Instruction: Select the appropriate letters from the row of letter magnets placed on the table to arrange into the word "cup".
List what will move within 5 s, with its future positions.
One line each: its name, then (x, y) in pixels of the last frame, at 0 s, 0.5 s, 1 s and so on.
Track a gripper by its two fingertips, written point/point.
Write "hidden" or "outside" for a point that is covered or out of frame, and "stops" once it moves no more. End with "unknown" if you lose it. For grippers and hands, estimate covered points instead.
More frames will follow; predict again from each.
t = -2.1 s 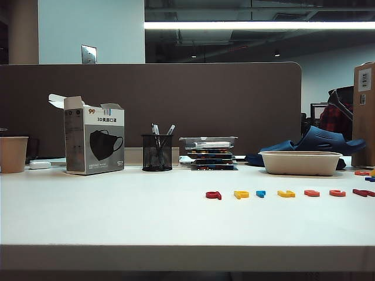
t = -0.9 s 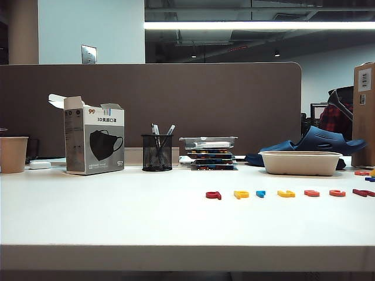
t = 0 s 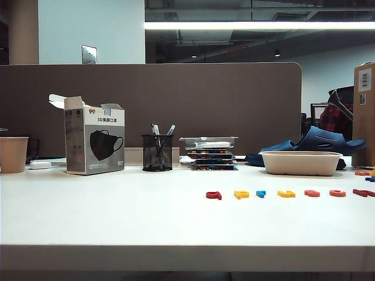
robot's right gripper: outside outside outside outside outside outside outside (333, 57)/(348, 61) (323, 110)/(347, 113) (324, 152)/(348, 153) (326, 175)/(351, 177)

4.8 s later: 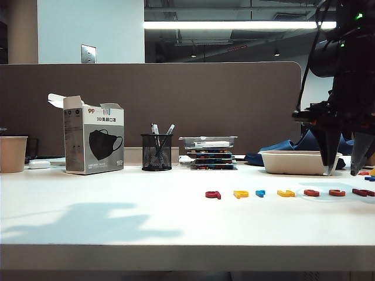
robot's right gripper: (327, 172)/(351, 174) (322, 173)/(346, 174) (324, 185)/(348, 186) (323, 193)/(347, 193) (324, 193)/(348, 193) (325, 193)/(347, 193) (328, 194)/(345, 194) (330, 194)/(343, 194) stops

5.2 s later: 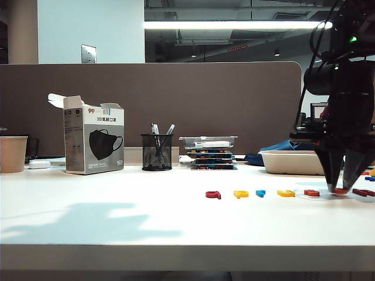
orange-red letter c magnet: (339, 191) (331, 157) (307, 137) (262, 146) (257, 182) (262, 202) (261, 207) (260, 210) stops
robot's right gripper: (331, 192)/(344, 193) (326, 153)/(339, 154) (299, 136)/(313, 139) (245, 136)/(259, 138) (247, 182)/(263, 184) (253, 201)/(269, 203) (252, 210)/(267, 212) (250, 210)/(266, 212) (246, 210)/(267, 213) (239, 208)/(269, 212) (232, 206)/(273, 212)

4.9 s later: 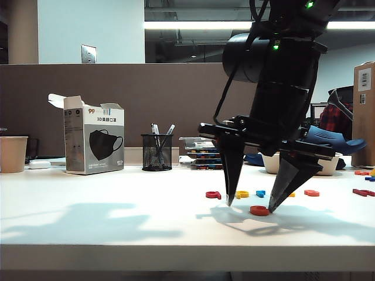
robot's right gripper: (232, 206)/(273, 212) (231, 191)/(270, 196) (224, 148)/(260, 152) (263, 141)/(298, 143) (266, 171)/(301, 171) (269, 185)/(295, 185) (276, 185)/(299, 184) (272, 188)/(295, 188) (274, 195)/(296, 195) stops

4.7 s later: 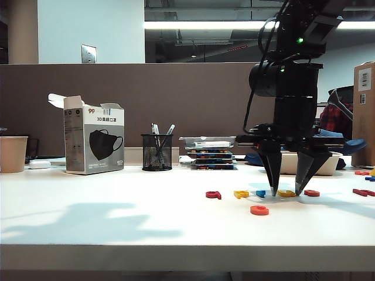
yellow letter u magnet: (287, 194) (287, 194) (287, 194) (288, 178) (300, 155) (300, 160) (295, 184) (299, 208) (295, 211) (292, 210) (291, 210)
robot's right gripper: (273, 196)/(296, 196) (279, 196)/(291, 196) (279, 196)/(292, 196) (282, 187)/(295, 187) (288, 151)/(301, 152) (303, 154)/(319, 155) (286, 183)/(302, 184) (289, 208)/(305, 210) (283, 207)/(300, 209) (279, 207)/(305, 210) (272, 199)/(302, 203)

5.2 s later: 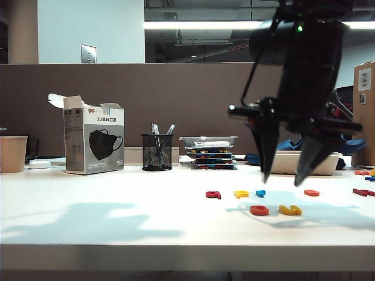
yellow letter p magnet: (241, 194) (241, 194) (241, 194) (240, 194) (234, 194) (230, 194) stops
robot's right gripper: (266, 185)/(297, 189) (244, 128)/(271, 133) (235, 160)/(261, 164) (223, 181)/(248, 184) (223, 193)/(249, 195) (222, 193)/(246, 193) (222, 194)/(242, 191) (222, 195)/(237, 191) (222, 194)/(235, 189) (225, 194)/(234, 190) (227, 193)/(235, 190)

